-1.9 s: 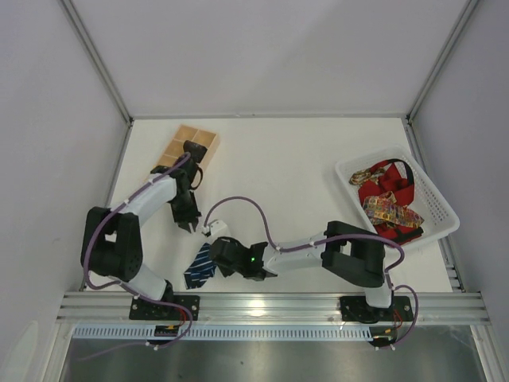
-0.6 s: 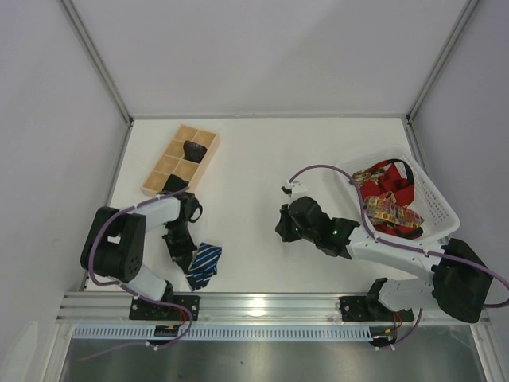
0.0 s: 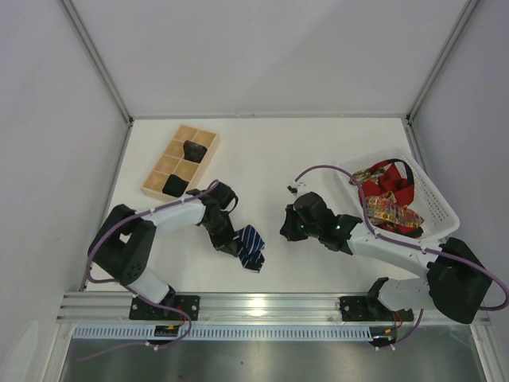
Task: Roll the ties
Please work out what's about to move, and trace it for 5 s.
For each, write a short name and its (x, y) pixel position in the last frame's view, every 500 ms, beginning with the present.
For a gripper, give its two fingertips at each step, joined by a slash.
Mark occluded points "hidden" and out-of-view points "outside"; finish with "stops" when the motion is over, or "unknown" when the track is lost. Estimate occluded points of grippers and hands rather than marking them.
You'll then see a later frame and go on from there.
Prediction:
robot's left gripper: (237, 255)/(237, 255) (230, 265)/(230, 265) (238, 261)/(238, 261) (240, 261)/(240, 261) (242, 261)/(242, 261) (237, 261)/(237, 261) (241, 261)/(241, 261) (219, 248)/(226, 244) (209, 233)/(217, 228) (209, 236)/(217, 231) (206, 237)/(216, 231)
robot's right gripper: (281, 231)/(281, 231) (278, 225)/(278, 225) (271, 244)/(271, 244) (266, 237)/(266, 237) (259, 244)/(259, 244) (264, 241)/(264, 241) (263, 239)/(263, 239) (267, 257)/(267, 257) (262, 266)/(262, 266) (267, 251)/(267, 251) (269, 246)/(269, 246)

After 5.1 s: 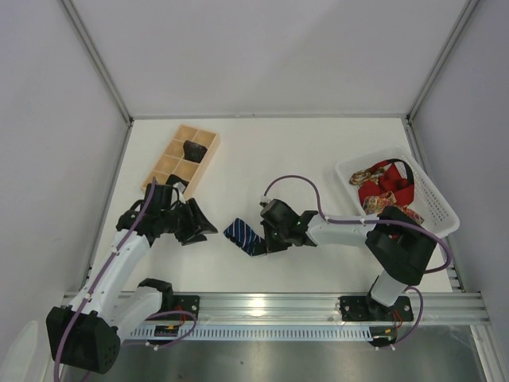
navy striped tie: (246, 238) (245, 237) (247, 237) (255, 234) (259, 231) stops
robot's left gripper: (206, 237)/(216, 230) (206, 237)/(217, 230) (208, 237)/(219, 228) (214, 232)/(225, 223) (222, 238)/(234, 227) (230, 244)/(241, 231) (232, 244)/(243, 231) (232, 244)/(243, 232) (234, 249)/(245, 236) (239, 245)/(250, 231) (244, 243)/(254, 228)
robot's right gripper: (266, 250)/(266, 250) (263, 247)/(263, 247) (261, 248)/(261, 248) (279, 233)/(279, 233) (280, 221)/(284, 220) (260, 221)/(262, 221) (257, 229)/(261, 229) (256, 222)/(262, 222) (258, 227)/(265, 226) stops

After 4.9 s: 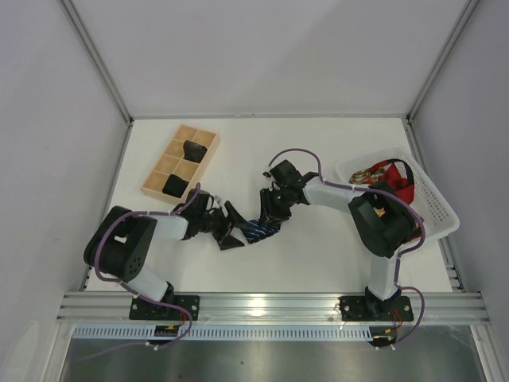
navy striped tie: (259, 230) (259, 230) (260, 229) (262, 229) (263, 228) (258, 222) (236, 188) (202, 154) (175, 141) (170, 144) (170, 152)
robot's left gripper: (244, 243)/(254, 228) (248, 239)/(257, 225) (252, 236)/(261, 224) (255, 234)/(260, 227) (259, 229)/(259, 229) (252, 225)/(252, 225) (235, 196)/(235, 196) (201, 147)/(201, 147) (164, 139)/(164, 139) (166, 146)/(166, 146) (167, 155)/(167, 155)
robot's right gripper: (260, 225)/(267, 225) (261, 225)/(267, 225) (262, 225)/(268, 225) (263, 226)/(269, 226) (263, 225)/(269, 225) (273, 206)/(280, 206) (285, 214)/(293, 213) (284, 220)/(291, 220) (288, 219)/(295, 219) (291, 216)/(298, 216) (294, 215)/(301, 215)

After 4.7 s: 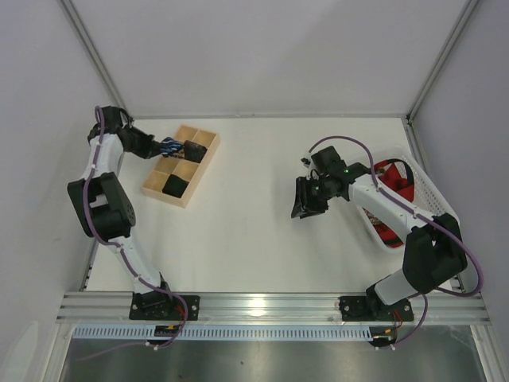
navy striped tie: (171, 148) (170, 155) (168, 158) (167, 161) (165, 164) (167, 165) (168, 165) (167, 167) (166, 171) stops
robot's left gripper: (167, 149)/(167, 149) (166, 158)/(166, 158) (164, 160)/(164, 160) (161, 162)/(161, 162) (164, 166)/(164, 166) (169, 167)/(169, 167) (168, 170)/(168, 170) (168, 175)/(171, 170) (167, 179)/(173, 168) (166, 183)/(174, 169) (165, 183)/(173, 168)

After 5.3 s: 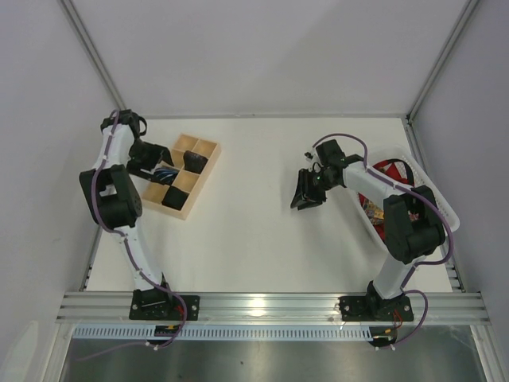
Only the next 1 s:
robot's left gripper: (163, 184)/(172, 167) (186, 179)/(201, 163) (218, 191)/(239, 186)
robot's right gripper: (292, 206)/(298, 208) (296, 204)/(302, 206) (306, 205)/(329, 209)

